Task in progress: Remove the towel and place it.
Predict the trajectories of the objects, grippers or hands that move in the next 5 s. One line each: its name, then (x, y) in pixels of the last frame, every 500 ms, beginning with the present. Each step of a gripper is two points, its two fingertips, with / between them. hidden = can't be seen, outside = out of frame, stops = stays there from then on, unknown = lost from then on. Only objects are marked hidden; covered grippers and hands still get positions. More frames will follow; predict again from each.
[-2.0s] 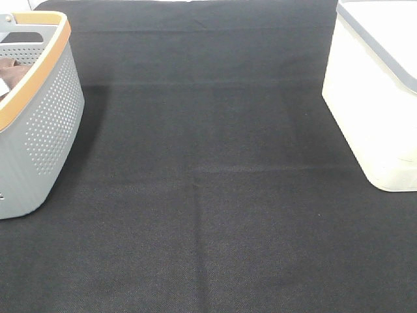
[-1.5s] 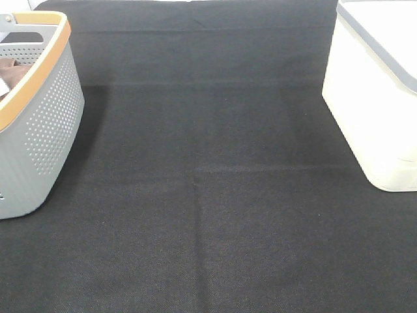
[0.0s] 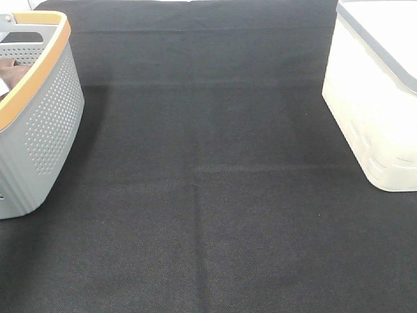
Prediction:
brown towel: (9, 78) (9, 78) (9, 78) (9, 78) (9, 78) (8, 73) (16, 50) (21, 29) (98, 9) (214, 25) (228, 32)

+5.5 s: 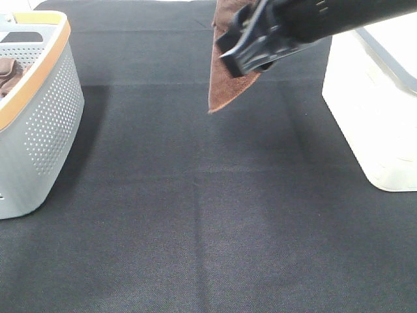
brown towel: (235, 39) (216, 46) (225, 46) (233, 47) (240, 49) (240, 50) (240, 50) (248, 51) (252, 48) (243, 45) (235, 43)
right gripper: (218, 44)/(253, 67) (200, 47)/(235, 70) (211, 38)/(243, 70) (217, 29)/(246, 58) (225, 21)/(251, 47) (239, 22)/(266, 46) (253, 23)/(280, 46) (266, 29)/(294, 51) (278, 26)/(306, 49) (278, 16)/(307, 38) (268, 10)/(296, 30)

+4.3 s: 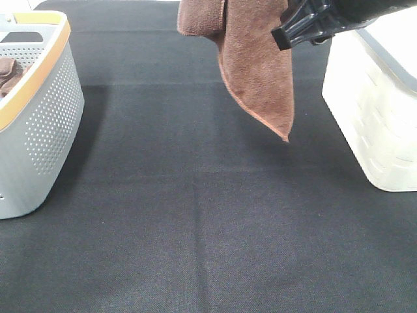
brown towel: (248, 46) (239, 44) (230, 42) (222, 41) (223, 41) (225, 44) (226, 49) (229, 50) (232, 51) (234, 52) (220, 63)
right gripper: (283, 18)/(313, 42) (273, 12)/(301, 34) (263, 7)/(290, 26) (254, 1)/(279, 18) (251, 2)/(275, 20) (243, 9)/(269, 31) (236, 16)/(265, 43) (239, 21)/(262, 42) (245, 25)/(259, 39) (250, 30)/(257, 35) (261, 37)/(267, 42)

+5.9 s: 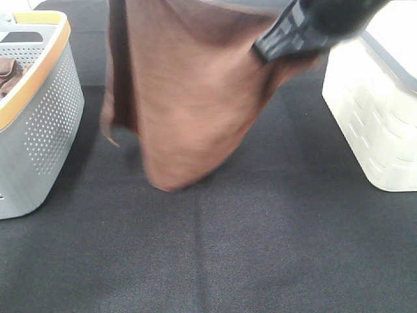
brown towel: (192, 83) (202, 58) (209, 39) (208, 72) (209, 102) (210, 116) (211, 135) (207, 149) (201, 154) (200, 152) (203, 162)
left gripper: outside outside outside outside (125, 91)/(130, 91) (127, 129)/(132, 129) (121, 167)/(126, 167) (111, 175)/(133, 178) (97, 155)/(141, 163) (94, 138)/(140, 145) (94, 138)/(140, 145)
right gripper: (280, 50)/(285, 53) outside outside (250, 43)/(254, 45) (259, 105)/(263, 107) (281, 147)/(285, 147) (288, 179)/(293, 179) (290, 200)/(317, 194) (287, 204)/(342, 190) (275, 181)/(330, 170) (245, 174)/(298, 169)

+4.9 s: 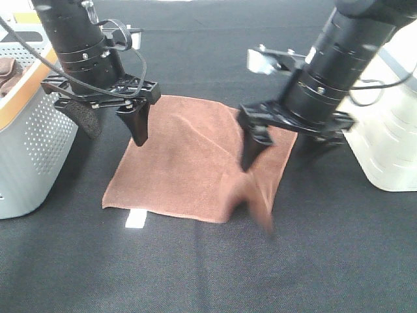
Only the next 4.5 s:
left gripper: (94, 138)/(140, 145) (89, 130)/(137, 138) (14, 14)/(85, 26) outside outside outside outside outside outside outside
right gripper: (245, 171)/(298, 166) (250, 178)/(302, 173) (329, 127)/(391, 110) outside outside outside outside outside outside outside

